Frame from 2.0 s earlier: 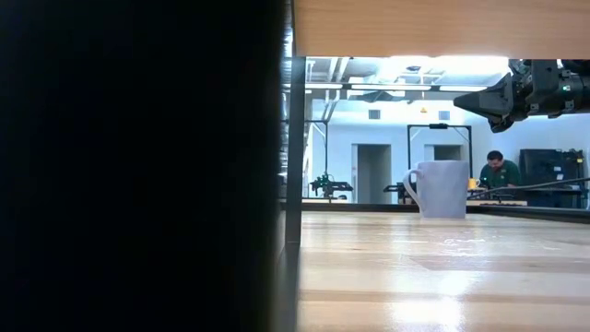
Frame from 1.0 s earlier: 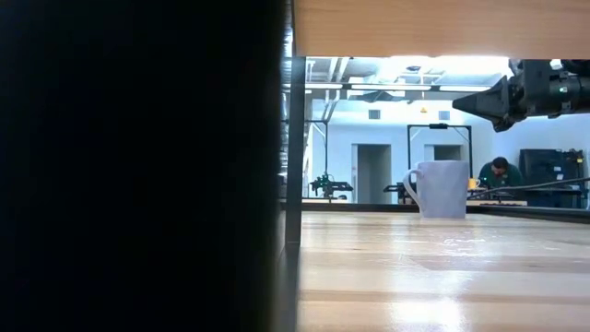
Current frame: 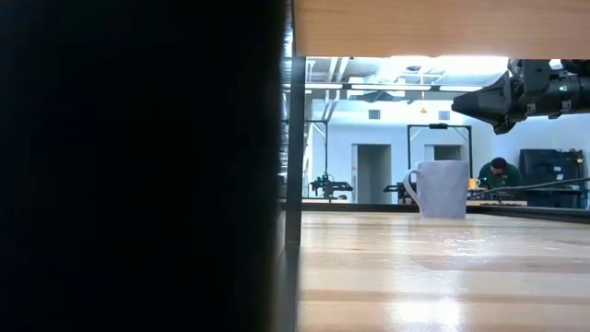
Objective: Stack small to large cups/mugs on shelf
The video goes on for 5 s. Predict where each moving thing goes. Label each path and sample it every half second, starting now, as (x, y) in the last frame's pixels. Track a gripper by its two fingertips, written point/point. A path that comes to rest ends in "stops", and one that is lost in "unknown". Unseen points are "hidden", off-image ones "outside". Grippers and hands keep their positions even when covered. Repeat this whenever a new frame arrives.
robot's right gripper: (454, 101)/(452, 108) (455, 85)/(453, 94) (458, 67)/(455, 76) (462, 51)/(458, 61) (473, 17)/(467, 28) outside outside outside outside (274, 13)/(274, 31) (274, 10)/(273, 34)

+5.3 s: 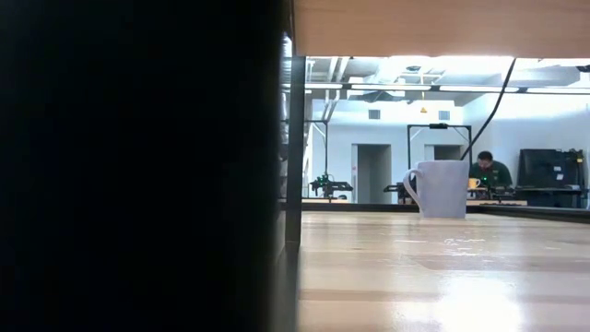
robot's right gripper: outside/(267, 31) outside/(254, 18) (242, 43)/(247, 69) (254, 90)/(261, 108) (260, 112)/(269, 124) (261, 112)/(274, 126) (259, 129)/(273, 142) (262, 132)/(274, 143) (262, 132)/(274, 143) (260, 131)/(273, 142) (261, 138)/(274, 150)

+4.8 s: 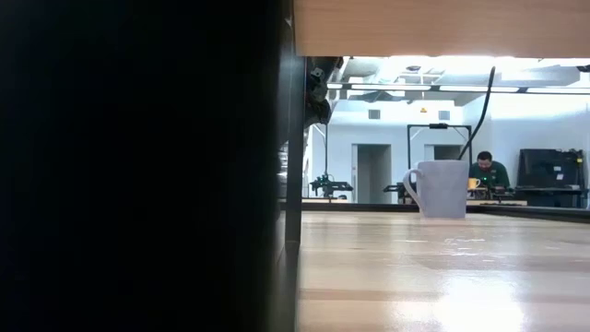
pink ribbed mug: hidden hidden (269, 153) (283, 135) (322, 82) (360, 31) hidden hidden hidden hidden hidden
robot's right gripper: (262, 138)/(275, 148) (262, 143)/(274, 153) (263, 169)/(265, 171) (277, 150)/(278, 150) (327, 93)/(328, 95) outside/(389, 3) outside outside outside outside outside

